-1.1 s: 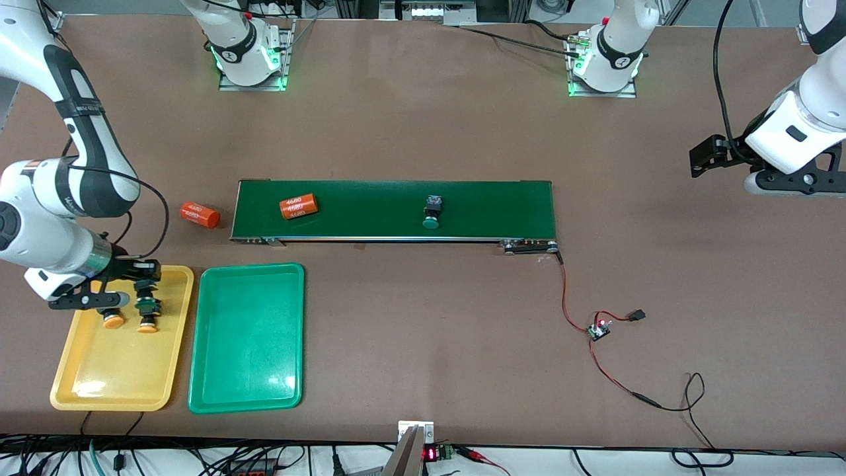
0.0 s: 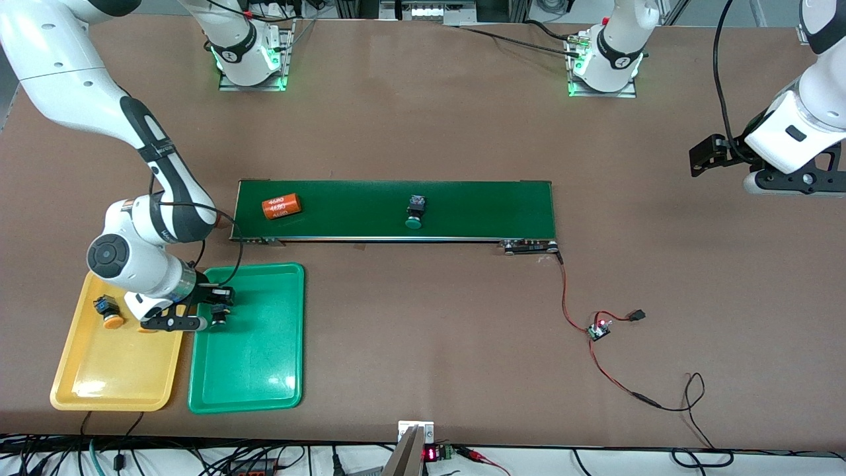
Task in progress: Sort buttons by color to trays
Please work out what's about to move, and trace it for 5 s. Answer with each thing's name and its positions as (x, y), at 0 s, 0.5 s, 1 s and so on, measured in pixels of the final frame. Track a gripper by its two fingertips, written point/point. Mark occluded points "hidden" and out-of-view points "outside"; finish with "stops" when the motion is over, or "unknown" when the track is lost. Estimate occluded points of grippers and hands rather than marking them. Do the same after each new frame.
orange cylinder with white print: (282, 206) (272, 206) (265, 206) (258, 206) (251, 206) (243, 209) (234, 212) (217, 225) (208, 245) hidden (211, 253)
green push button with black body: (415, 212) (406, 212) (399, 212) (391, 212) (383, 211) (378, 210) (373, 209) (364, 211) (313, 246) (270, 290) (260, 309)
robot's right gripper: (215, 302)/(230, 302) (208, 303)/(238, 304) (247, 250)/(284, 256) (319, 197)/(355, 206) (340, 198)/(373, 209) (351, 203)/(384, 214) (347, 208)/(381, 215) (352, 217)/(367, 219) (315, 254)/(332, 255) (253, 304)/(270, 305) (246, 315)/(263, 316)

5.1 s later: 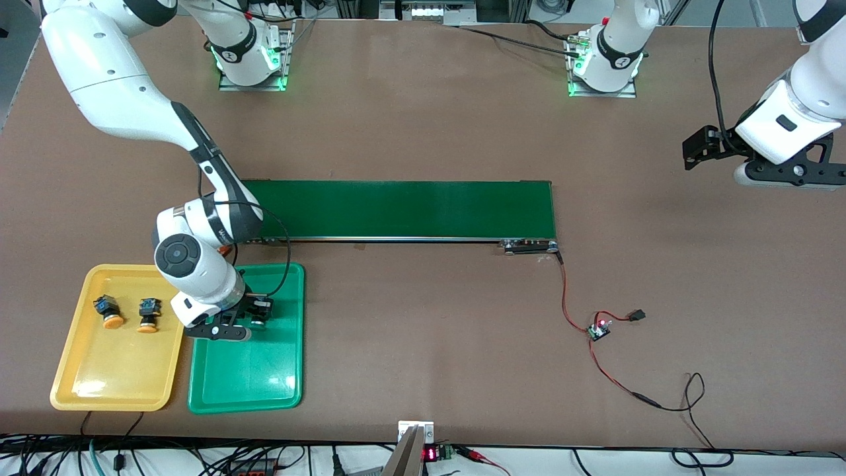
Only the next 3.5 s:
robot's right gripper: (243, 315)/(265, 316) (216, 311)/(255, 315) (120, 239)/(168, 237) (100, 189)/(150, 186) (105, 183)/(155, 181) (102, 160)/(153, 157) (107, 159)/(158, 156) (116, 168)/(165, 164)

